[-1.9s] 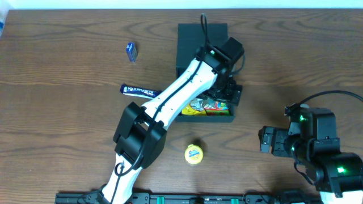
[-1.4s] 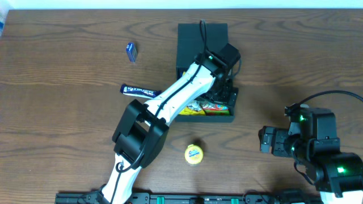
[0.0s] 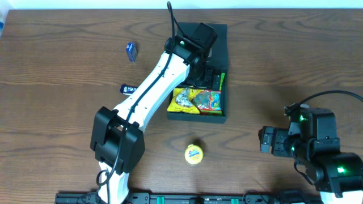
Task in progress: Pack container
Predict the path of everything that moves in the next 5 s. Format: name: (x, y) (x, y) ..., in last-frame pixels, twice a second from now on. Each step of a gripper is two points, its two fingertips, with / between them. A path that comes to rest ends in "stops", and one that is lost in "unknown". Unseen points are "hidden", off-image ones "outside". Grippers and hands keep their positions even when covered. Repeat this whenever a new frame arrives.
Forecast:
left gripper: (187, 89)/(210, 92) (185, 93)/(207, 97) (184, 95)/(205, 99) (161, 103)/(184, 108) (174, 143)/(197, 152) (179, 160)/(202, 169) (188, 159)/(210, 169) (187, 156)/(208, 164) (187, 154)/(207, 162) (187, 155)/(204, 162) (188, 152)/(204, 158)

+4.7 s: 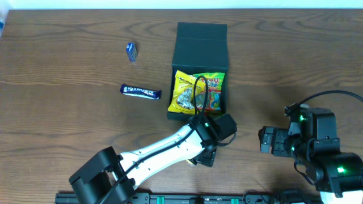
yellow Mentos bottle: (194, 154) (196, 150) (198, 145) (199, 130) (202, 105) (214, 106) (214, 107) stops
left gripper: (187, 155)/(202, 162) (189, 150)/(205, 156) (191, 145)/(207, 151) (191, 129)/(209, 134) (193, 102)/(211, 107) (205, 100)/(223, 104) (206, 101)/(224, 106) (209, 101)/(227, 107) (211, 101)/(228, 108) (209, 102)/(228, 109) (207, 101)/(232, 110)

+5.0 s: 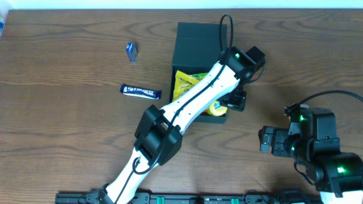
left gripper: (207, 101)/(232, 110) (207, 100)/(231, 108) (209, 102)/(234, 111) (195, 102)/(224, 115) (193, 101)/(221, 114) (197, 99)/(223, 112) (198, 95)/(225, 111) (201, 94)/(226, 109) (203, 93)/(227, 108) (204, 95)/(226, 108) (205, 100)/(224, 111)

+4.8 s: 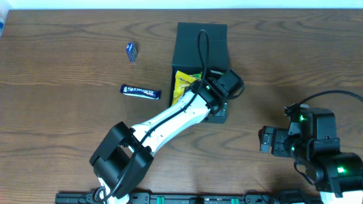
left gripper: (205, 99)/(224, 111) (206, 102)/(223, 112) (206, 104)/(222, 113) (206, 102)/(223, 110) (206, 98)/(223, 104) (206, 93)/(224, 98) (206, 91)/(224, 95) (206, 91)/(223, 95) (207, 93)/(224, 97) (208, 96)/(225, 100) (208, 101)/(226, 104)

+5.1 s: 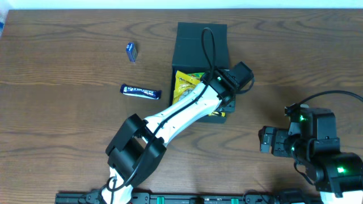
left gripper: (208, 102)/(226, 104) (208, 102)/(227, 105) (207, 101)/(229, 105) (184, 95)/(209, 101) (146, 91)/(169, 90) (140, 97)/(158, 82) (137, 101)/(151, 79) (138, 101)/(148, 82) (139, 97)/(144, 87) (140, 96)/(143, 88) (142, 91)/(146, 82)

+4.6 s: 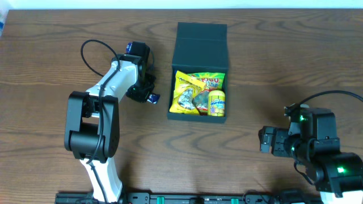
blue Dairy Milk bar: (141, 92) (144, 85) (149, 78) (192, 65) (204, 71) (201, 73) (202, 76) stops
left gripper: (140, 96)/(143, 88) (142, 89)/(146, 80) (147, 83)/(151, 74) (190, 71)/(192, 60) (201, 77)/(203, 66) (200, 79)/(202, 69) (199, 80)/(202, 69) (189, 80)/(192, 68) (154, 90)/(162, 79) (125, 82)/(148, 76) (117, 80)/(146, 79)

